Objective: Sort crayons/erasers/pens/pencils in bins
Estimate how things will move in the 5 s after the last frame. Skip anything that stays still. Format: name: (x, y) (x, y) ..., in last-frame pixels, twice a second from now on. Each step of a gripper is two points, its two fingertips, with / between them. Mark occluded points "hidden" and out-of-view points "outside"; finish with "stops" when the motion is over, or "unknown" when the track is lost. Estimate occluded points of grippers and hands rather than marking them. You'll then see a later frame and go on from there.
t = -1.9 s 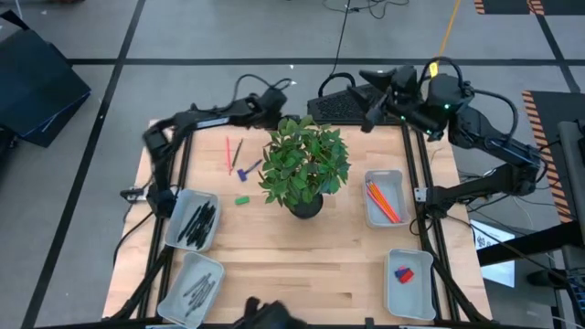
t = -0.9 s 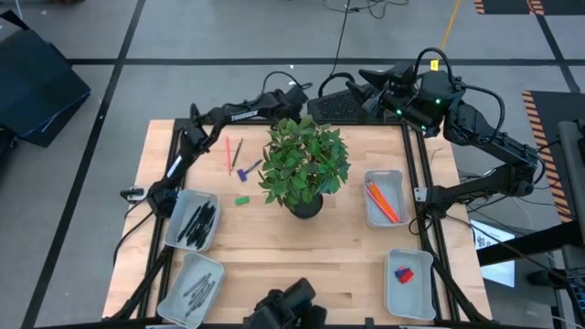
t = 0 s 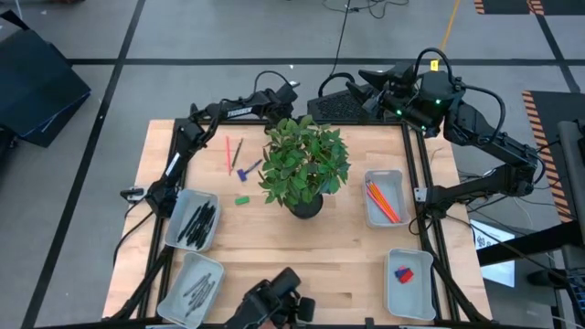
robot's left gripper: (296, 136)/(297, 136) (290, 137)/(290, 137) (286, 120)/(286, 120) (287, 121)/(288, 121) (289, 127)/(289, 127) (279, 135)/(279, 135) (280, 128)/(283, 133) (275, 135)/(277, 141) (274, 140)/(275, 141) (274, 142)/(275, 143) (255, 164)/(255, 165)
robot's right gripper: (347, 82)/(358, 73) (347, 83)/(358, 74) (347, 84)/(358, 75) (347, 83)/(358, 75) (347, 83)/(358, 75) (347, 86)/(358, 77) (347, 90)/(358, 81) (347, 89)/(358, 81) (347, 89)/(358, 81) (342, 99)/(351, 89) (342, 125)/(347, 113)

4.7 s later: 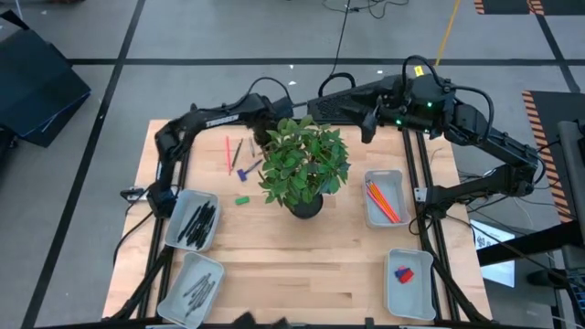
potted green plant: (304, 166) (290, 176) (281, 185) (289, 186) (279, 189) stops
robot's left gripper: (267, 149)/(268, 150) (242, 184)/(243, 185) (202, 221)/(204, 222) (195, 255)/(196, 256) (188, 295)/(190, 296) (193, 291)/(197, 295) (208, 240)/(216, 244) (201, 167)/(209, 167) (237, 140)/(243, 139) (247, 146)/(253, 146) (251, 149)/(252, 149)
robot's right gripper: (340, 107)/(348, 97) (348, 137)/(351, 123) (353, 143)/(354, 129) (327, 180)/(330, 166) (320, 195)/(323, 180) (319, 194)/(321, 179) (340, 186)/(339, 167) (348, 183)/(347, 164) (343, 163)/(346, 146) (340, 147)/(345, 133) (340, 147)/(345, 133)

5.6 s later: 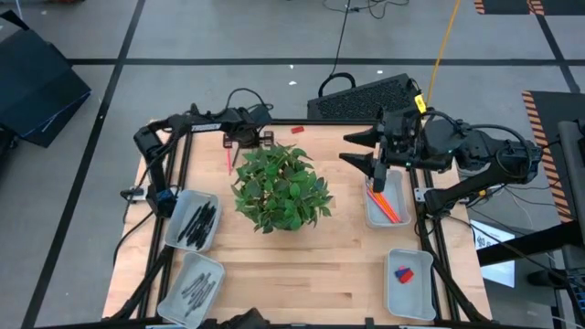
robot's left gripper: (252, 145)/(253, 145) (241, 151)/(242, 152) (206, 203)/(208, 204) (188, 277)/(189, 278) (193, 293)/(195, 294) (199, 282)/(208, 288) (202, 188)/(213, 193) (225, 162)/(238, 169) (249, 161)/(257, 169) (249, 170)/(251, 172) (248, 168)/(249, 169)
robot's right gripper: (340, 154)/(344, 139) (344, 171)/(344, 155) (345, 174)/(345, 157) (338, 161)/(341, 147) (324, 172)/(328, 158) (342, 185)/(343, 168) (356, 183)/(355, 165) (355, 178)/(355, 161) (350, 154)/(352, 139) (350, 148)/(353, 134) (350, 148)/(353, 134)

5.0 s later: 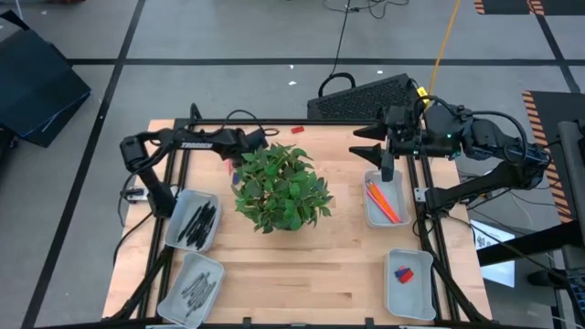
potted green plant: (282, 187) (282, 188) (267, 199) (270, 195) (267, 196) (267, 196) (270, 194) (286, 189) (298, 185) stops
robot's left gripper: (248, 168)/(249, 169) (239, 189)/(240, 190) (195, 255)/(196, 256) (187, 298)/(188, 298) (190, 292)/(197, 298) (219, 235)/(221, 245) (242, 221)/(246, 233) (266, 214)/(269, 227) (269, 212)/(272, 224) (249, 201)/(252, 212) (242, 195)/(245, 206)
robot's right gripper: (350, 148)/(353, 134) (351, 148)/(354, 133) (351, 158)/(352, 142) (351, 160)/(352, 145) (349, 159)/(350, 145) (344, 164)/(345, 150) (347, 175)/(347, 160) (346, 173)/(347, 159) (344, 163)/(348, 148) (347, 166)/(351, 150) (358, 178)/(361, 163)

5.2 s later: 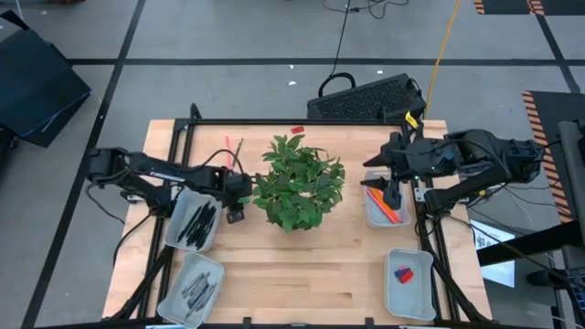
green eraser: (242, 200) hidden hidden (240, 180) (256, 149) (284, 134) (313, 119) (324, 113) (341, 131) hidden hidden
robot's left gripper: (240, 196)/(242, 207) (238, 201)/(239, 203) (237, 200)/(238, 203) (241, 186)/(242, 188) (225, 104)/(227, 107) (287, 90)/(289, 95) (316, 108)/(318, 114) (316, 109)/(318, 115) (296, 117)/(303, 137) (212, 126)/(220, 145) (204, 126)/(212, 140)
robot's right gripper: (361, 182)/(364, 166) (374, 192)/(375, 176) (374, 180)/(376, 165) (363, 178)/(369, 163) (351, 120)/(358, 106) (319, 117)/(329, 100) (319, 114)/(328, 100) (321, 112)/(322, 110) (332, 118)/(332, 117) (369, 184)/(368, 182) (386, 261)/(386, 261)

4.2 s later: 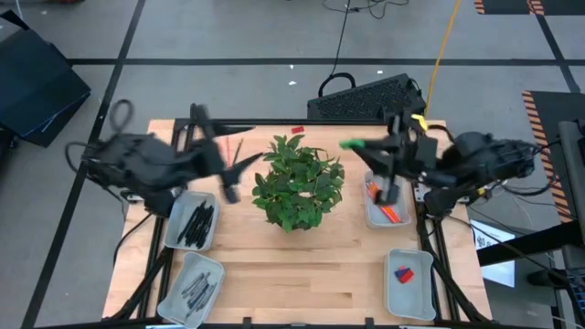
green eraser: (352, 143) hidden hidden hidden (396, 286) stops
blue eraser: hidden hidden (236, 178) (236, 178) (236, 178) (236, 178) hidden hidden hidden hidden (244, 61)
robot's left gripper: (257, 124)/(266, 149) (203, 125)/(210, 140) (204, 125)/(212, 139) (205, 126)/(213, 140) (222, 143)/(229, 156) (206, 163)/(217, 168) (227, 176)/(241, 177) (231, 180)/(242, 180) (235, 181)/(238, 181) (248, 147)/(251, 147) (238, 61)/(240, 64)
robot's right gripper: (350, 142)/(350, 140) (373, 207)/(373, 206) (399, 278)/(399, 278) (406, 276)/(407, 275) (415, 281)/(418, 274) (400, 265)/(400, 257) (365, 201)/(368, 191) (351, 186)/(353, 176) (349, 180)/(352, 171) (360, 151)/(363, 141) (341, 103)/(347, 91)

